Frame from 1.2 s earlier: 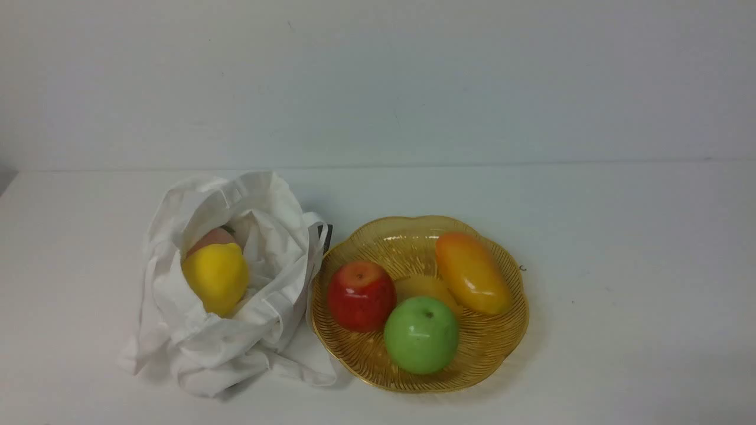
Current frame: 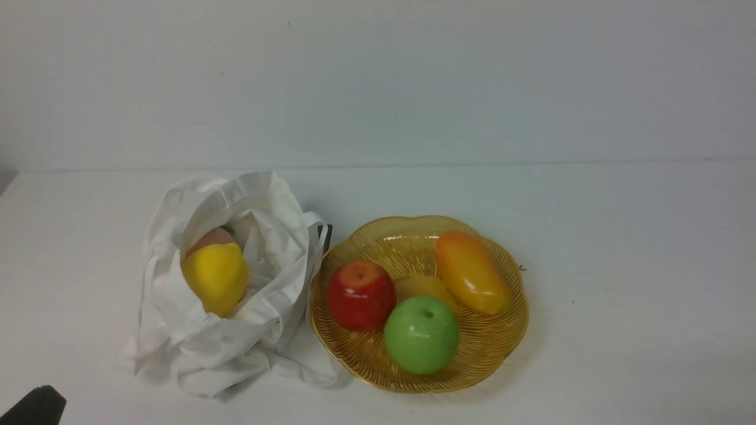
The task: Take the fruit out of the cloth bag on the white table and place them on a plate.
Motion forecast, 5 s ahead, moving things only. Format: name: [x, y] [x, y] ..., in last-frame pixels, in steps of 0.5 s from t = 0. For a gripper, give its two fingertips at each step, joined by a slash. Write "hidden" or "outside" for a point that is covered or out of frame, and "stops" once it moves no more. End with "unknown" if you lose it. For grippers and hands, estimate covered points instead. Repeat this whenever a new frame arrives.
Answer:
yellow lemon: [216, 279] [216, 279] [216, 279] [216, 279] [216, 279] [219, 275] [225, 266] [232, 257] [387, 231] [422, 233] [426, 241]
robot's left gripper: [57, 402]/[57, 402] outside [100, 247]/[100, 247] [220, 256]/[221, 257] [202, 230]/[253, 263] [203, 251]/[255, 288] [185, 264]/[223, 293] [226, 217]/[271, 240] [395, 180]/[438, 185] [409, 201]/[448, 205] [405, 209]/[455, 222]

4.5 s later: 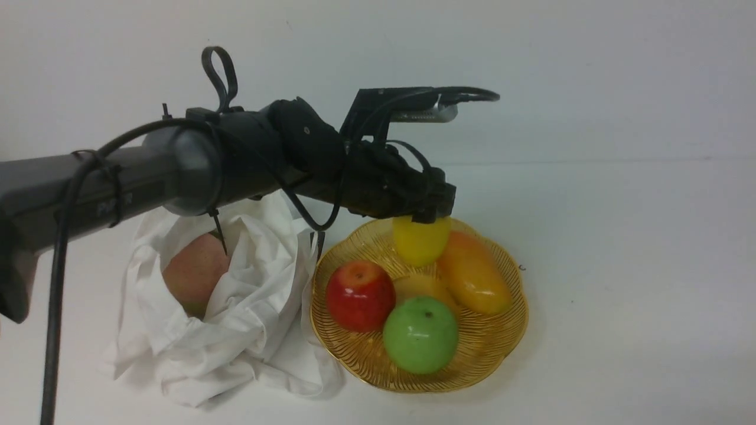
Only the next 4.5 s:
robot's left gripper: [409, 201]/[448, 205] [405, 209]/[455, 222] [372, 55]/[372, 55] [218, 30]/[218, 30] [122, 137]/[122, 137] outside [3, 346]/[3, 346] outside stops

